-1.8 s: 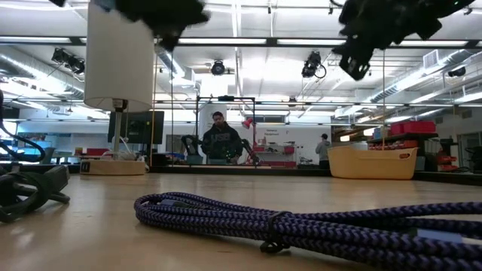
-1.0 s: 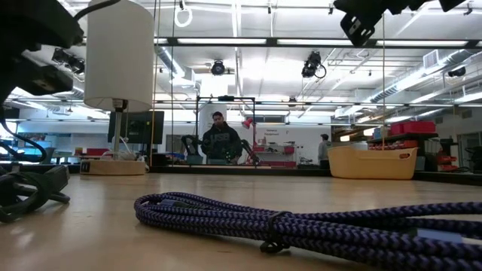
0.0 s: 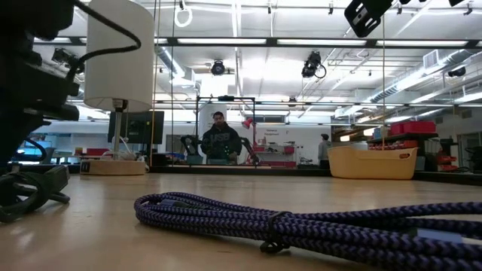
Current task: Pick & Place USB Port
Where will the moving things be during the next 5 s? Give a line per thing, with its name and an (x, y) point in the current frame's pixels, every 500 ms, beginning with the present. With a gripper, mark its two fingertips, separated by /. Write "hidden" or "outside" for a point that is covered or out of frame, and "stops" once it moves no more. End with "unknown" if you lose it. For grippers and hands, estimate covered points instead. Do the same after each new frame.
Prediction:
thin black cable bundle: hidden hidden hidden (228, 2) (250, 2) (286, 2) (310, 2) (313, 4) (313, 11) (328, 19) (380, 35)
robot's left gripper: outside (14, 186)/outside (34, 181)/(31, 182) (201, 30)/(201, 30) outside outside outside outside outside outside (253, 31)/(254, 25)
robot's right gripper: outside outside outside/(351, 12) outside/(340, 19) outside outside outside outside outside outside (416, 30)/(416, 30)

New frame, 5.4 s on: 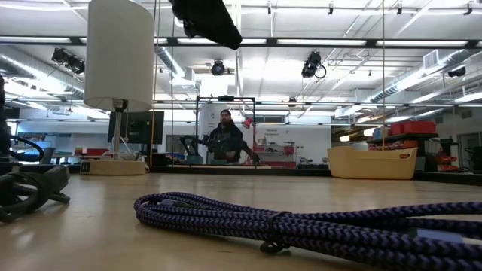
black USB cable bundle: (27, 193) (27, 193) (27, 193) (27, 193) (27, 193) (27, 193) (27, 194) (27, 198) (26, 198) (20, 196) (84, 162)
robot's left gripper: (238, 47)/(240, 42) (238, 47)/(239, 42) (237, 48)/(239, 43) (204, 28)/(197, 12) (86, 62)/(76, 40) (44, 140)/outside (58, 167)/(12, 167) (42, 215)/outside (36, 219)/outside (51, 220)/outside (85, 201)/(76, 204)

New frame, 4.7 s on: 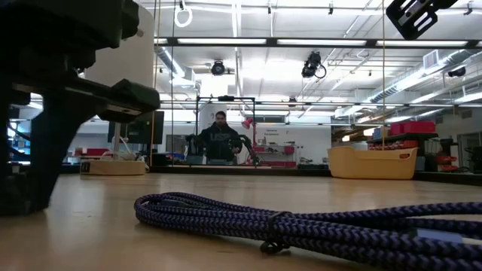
black USB cable bundle: (18, 196) (128, 140) hidden (307, 4) (307, 4) (308, 4) (309, 4) (311, 2) hidden hidden hidden
robot's left gripper: (32, 222)/(4, 227) (156, 138)/(152, 139) outside outside outside outside outside outside (277, 8)/outside (268, 15)/outside (268, 16)/outside

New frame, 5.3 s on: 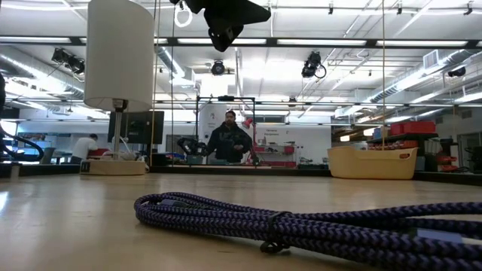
dark green cable bundle: hidden hidden hidden hidden hidden hidden hidden (53, 15) (140, 10) (280, 17) (322, 41)
robot's left gripper: (268, 16)/outside outside (12, 37)/outside outside outside outside outside outside outside outside (335, 23)/(335, 23)

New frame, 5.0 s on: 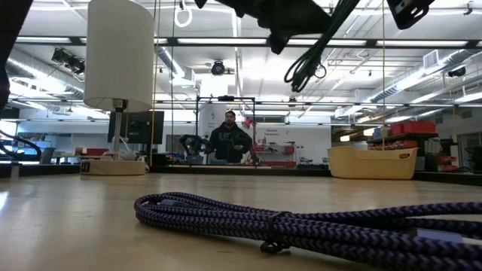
dark green cable bundle: (322, 41) (325, 32) (326, 34) (328, 36) (340, 49) (357, 74) (371, 94) (382, 113) (384, 127) (383, 139) (380, 141)
robot's left gripper: (335, 23)/(335, 23) outside outside (344, 0)/outside outside (277, 21)/(275, 11) stops
robot's right gripper: outside outside/(360, 0) outside outside outside/(337, 2) (348, 57)/(349, 57) (360, 85)/(360, 84) (372, 106)/(372, 105) (368, 117)/(369, 116) (368, 125)/(371, 121) (370, 126)/(377, 117)

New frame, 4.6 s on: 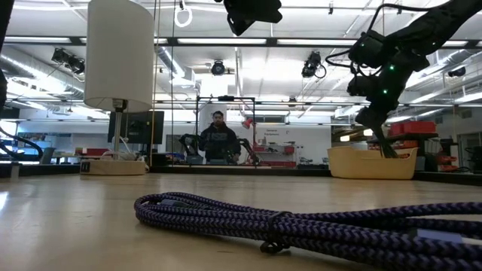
dark green cable bundle: (383, 142) (380, 141) (376, 140) (377, 141) (376, 141) (366, 136) (371, 143) (369, 146) (368, 149) (367, 152) (367, 160)
robot's right gripper: (368, 126)/(372, 121) (368, 125)/(376, 116) (364, 124)/(376, 114) (368, 124)/(369, 123) (362, 127)/(375, 120) (355, 117)/(369, 114) (358, 119)/(371, 116) (361, 134)/(373, 130) (358, 134)/(368, 130) (358, 130)/(367, 127) (345, 130)/(353, 132)

